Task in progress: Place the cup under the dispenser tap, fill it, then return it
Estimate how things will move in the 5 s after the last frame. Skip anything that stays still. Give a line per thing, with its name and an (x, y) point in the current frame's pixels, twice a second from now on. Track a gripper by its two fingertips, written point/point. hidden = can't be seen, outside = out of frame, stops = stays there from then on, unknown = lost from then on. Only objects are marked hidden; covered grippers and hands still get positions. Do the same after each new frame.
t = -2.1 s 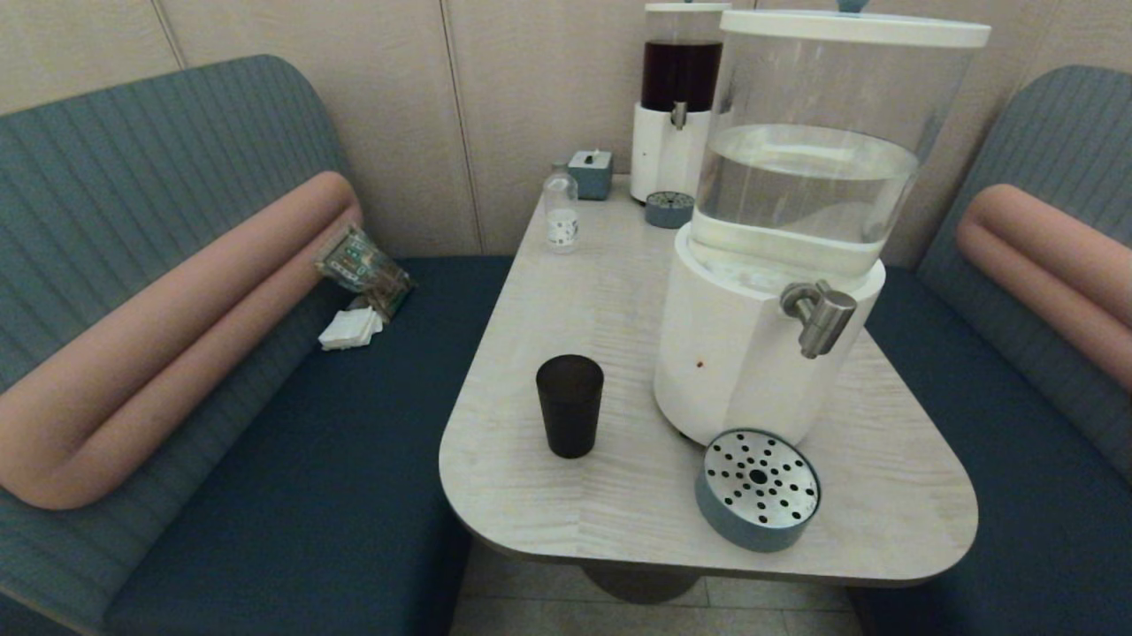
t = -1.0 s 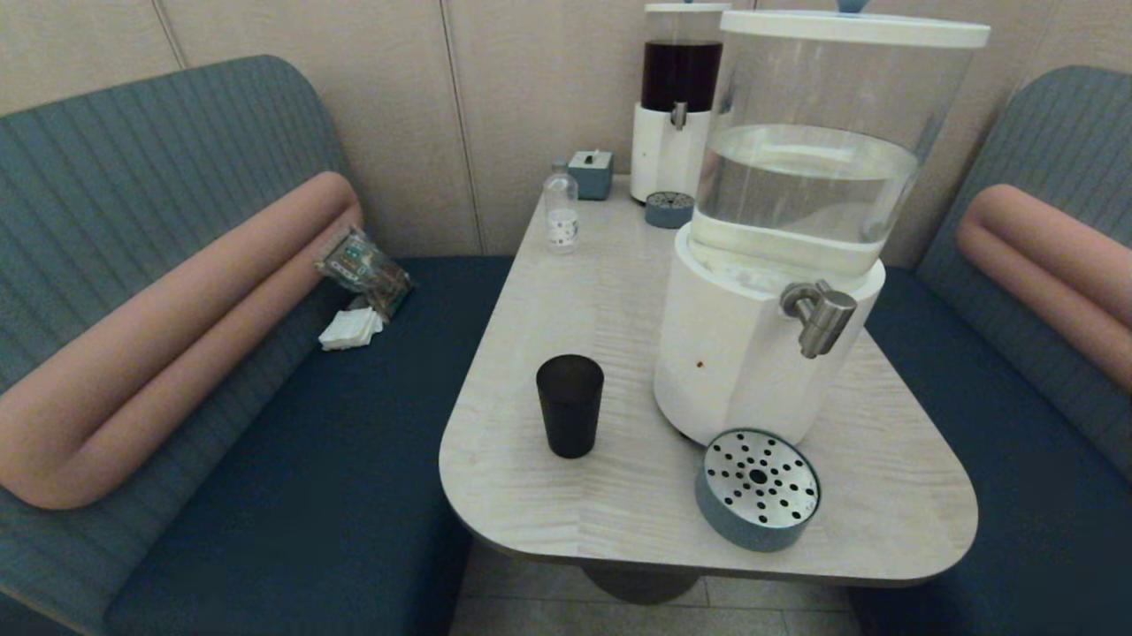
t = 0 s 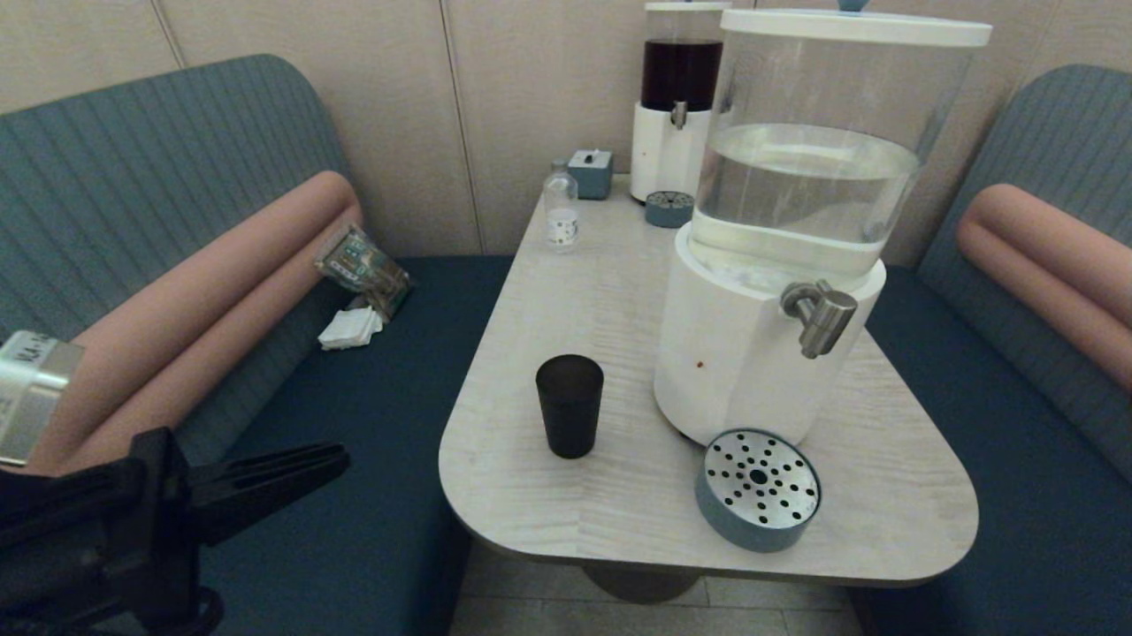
robot's left gripper: (337, 446)/(338, 448) (396, 422)/(397, 424) (407, 412)/(425, 438) (436, 384)/(464, 430) (480, 386)/(509, 438) (496, 385)/(526, 437) (521, 387)/(550, 442) (530, 367)/(562, 419) (545, 367)/(577, 420) (551, 363)/(585, 417) (564, 376)/(583, 407)

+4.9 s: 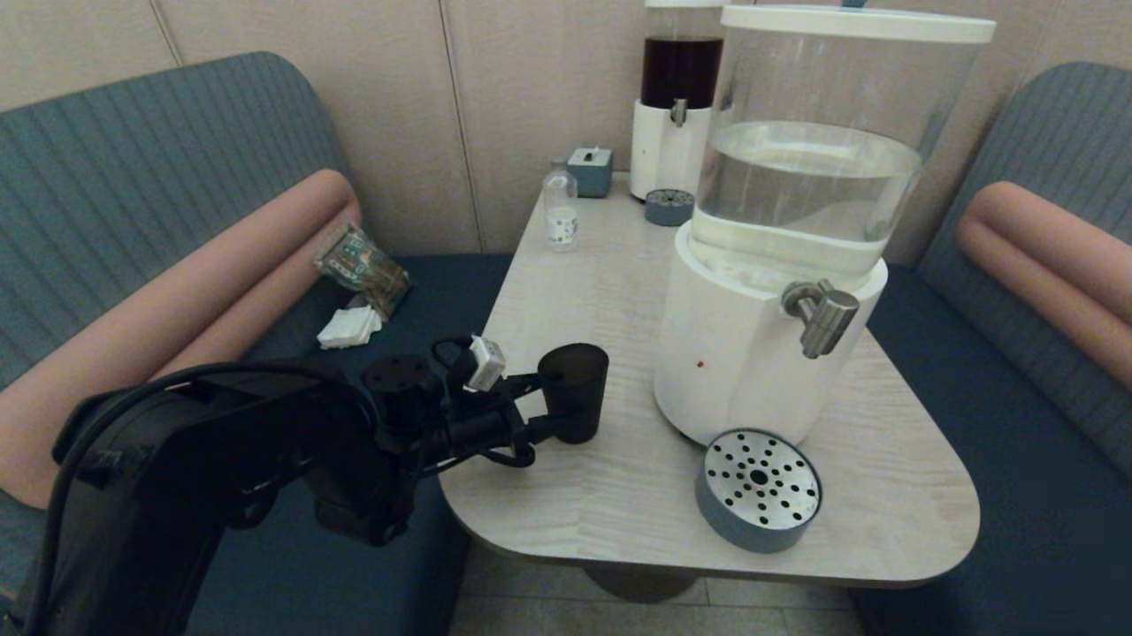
black cup: (573, 392) (597, 402) (621, 412) (688, 414) (745, 420) (752, 423) (759, 426) (766, 428) (772, 430) stops
robot's left gripper: (561, 374)/(582, 405) (568, 387)/(587, 418) (608, 389)/(628, 429) (672, 388)/(694, 434) (723, 393)/(749, 439) (739, 407)/(764, 450) (740, 405)/(765, 446) (734, 398)/(770, 457) (730, 395)/(772, 462) (719, 406)/(764, 480) (689, 409)/(736, 489)

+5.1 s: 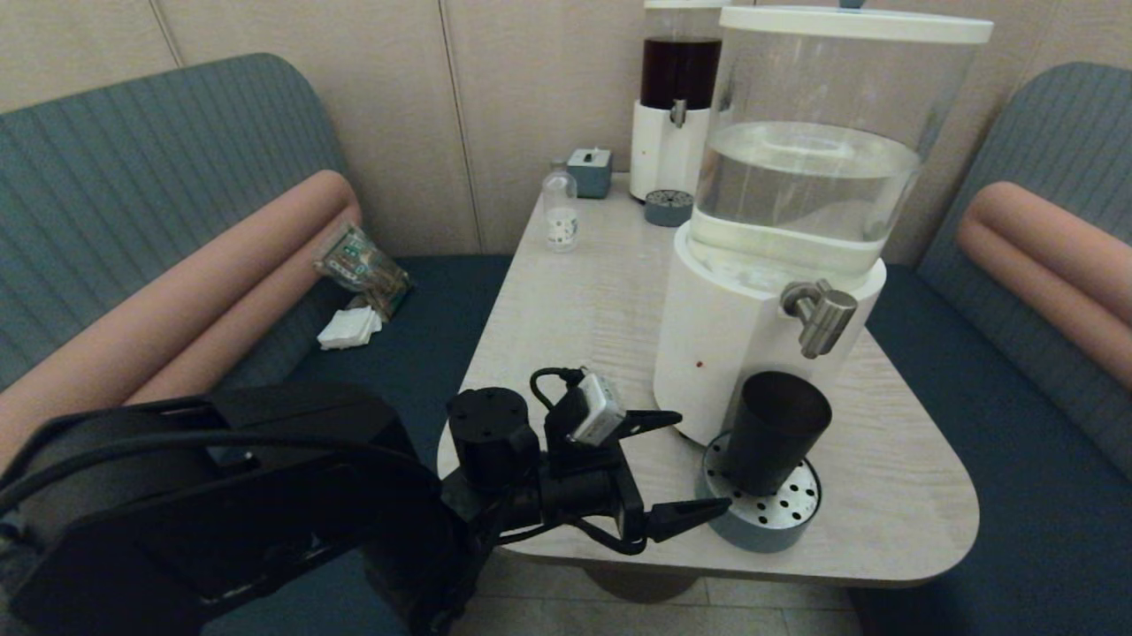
robot's left gripper: (675, 411)/(723, 492) (572, 388)/(619, 453) (458, 339)/(460, 341) (120, 273)/(122, 273) outside outside outside outside outside outside outside

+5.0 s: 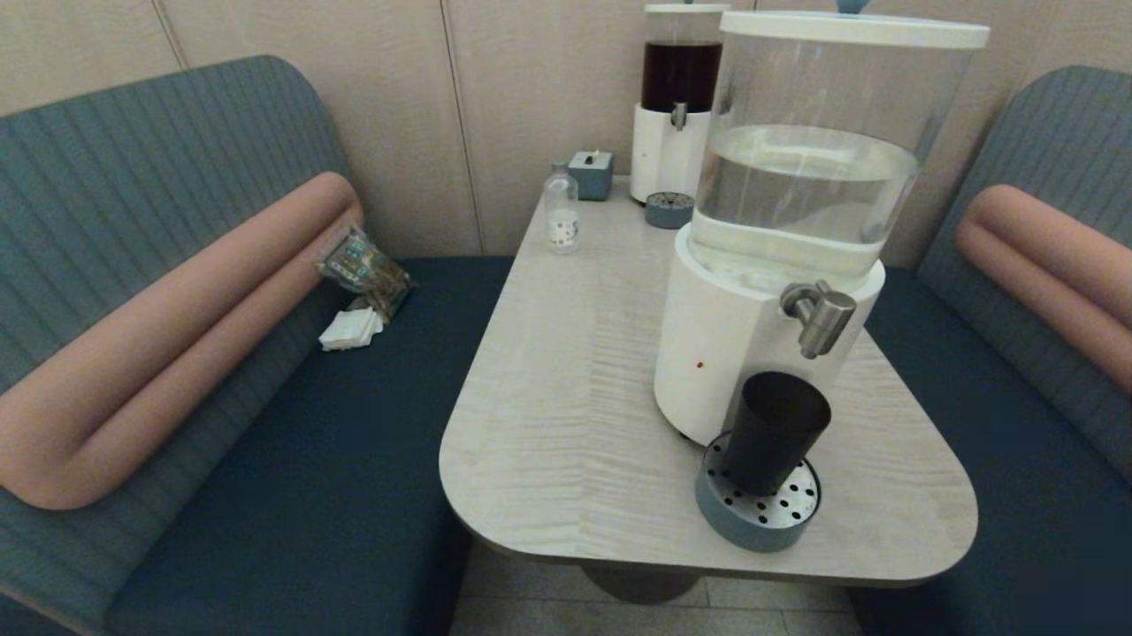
robot's right gripper: outside (996, 295)/(998, 296) (920, 283)/(921, 283) (871, 276)/(873, 276) (850, 279)/(852, 280) (843, 281)/(845, 281) (831, 282)/(832, 282) (817, 277)/(818, 277) (804, 283)/(806, 283) stops

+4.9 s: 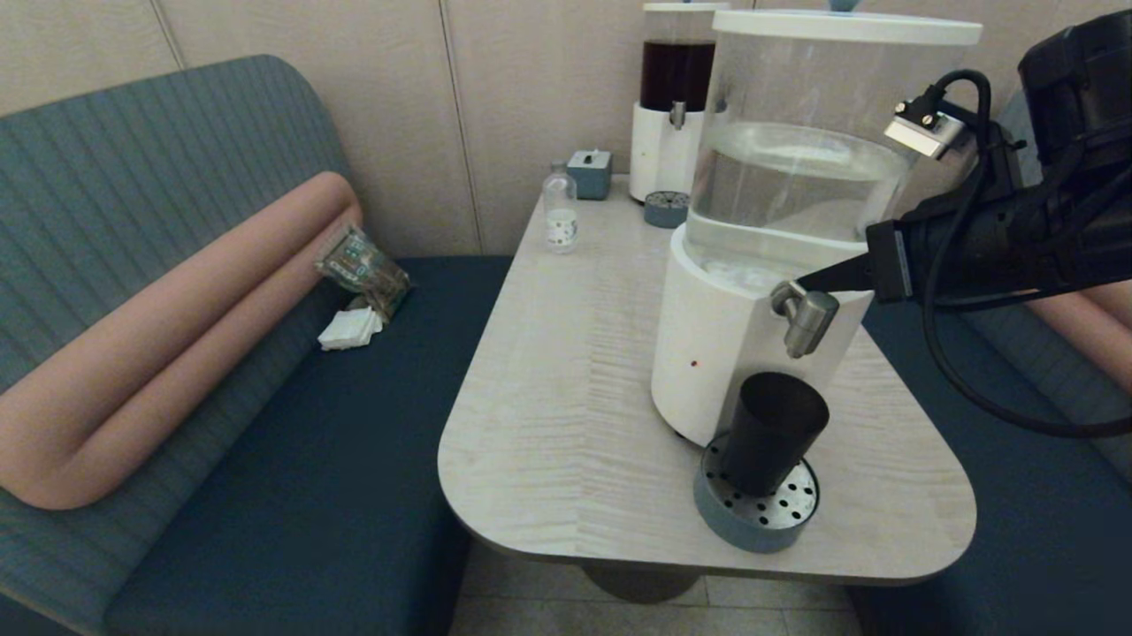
robot's right gripper: (802, 289)/(804, 289) (792, 290)/(793, 289) (794, 266)/(795, 265) (832, 253)/(834, 252) (916, 242)/(918, 242) (1103, 254)/(1105, 254) outside outside outside outside outside

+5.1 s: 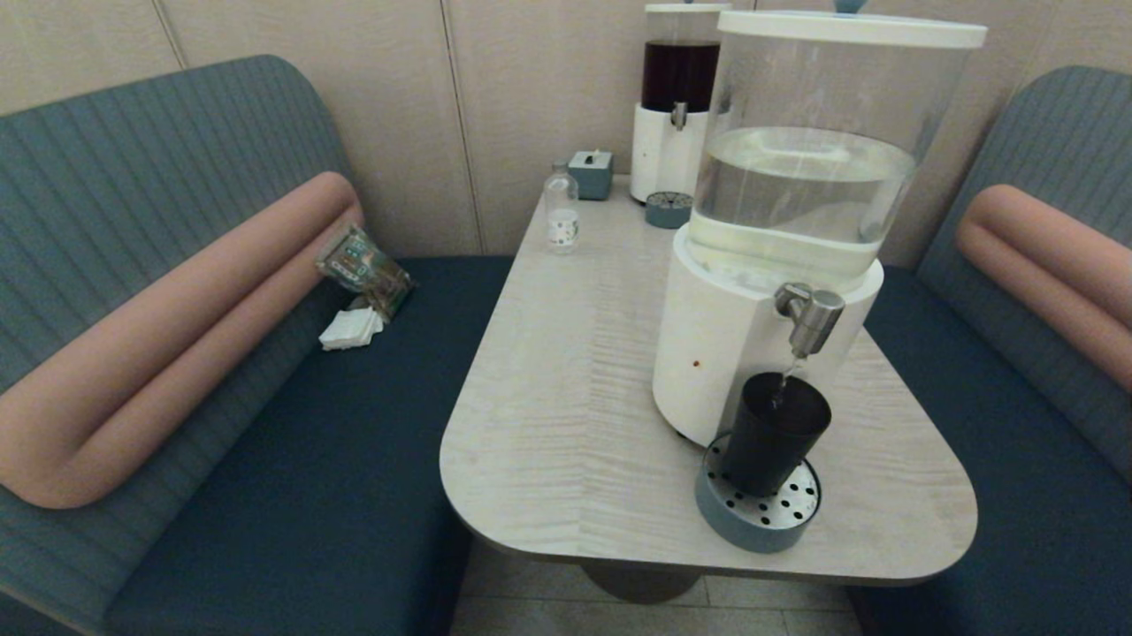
robot's left gripper: outside outside outside outside (179, 29)/(178, 28) (497, 121)/(498, 121) (613, 263)/(613, 265) (711, 288)/(712, 290) (767, 294)/(767, 297) (773, 304)/(773, 307) (786, 291)/(787, 294)

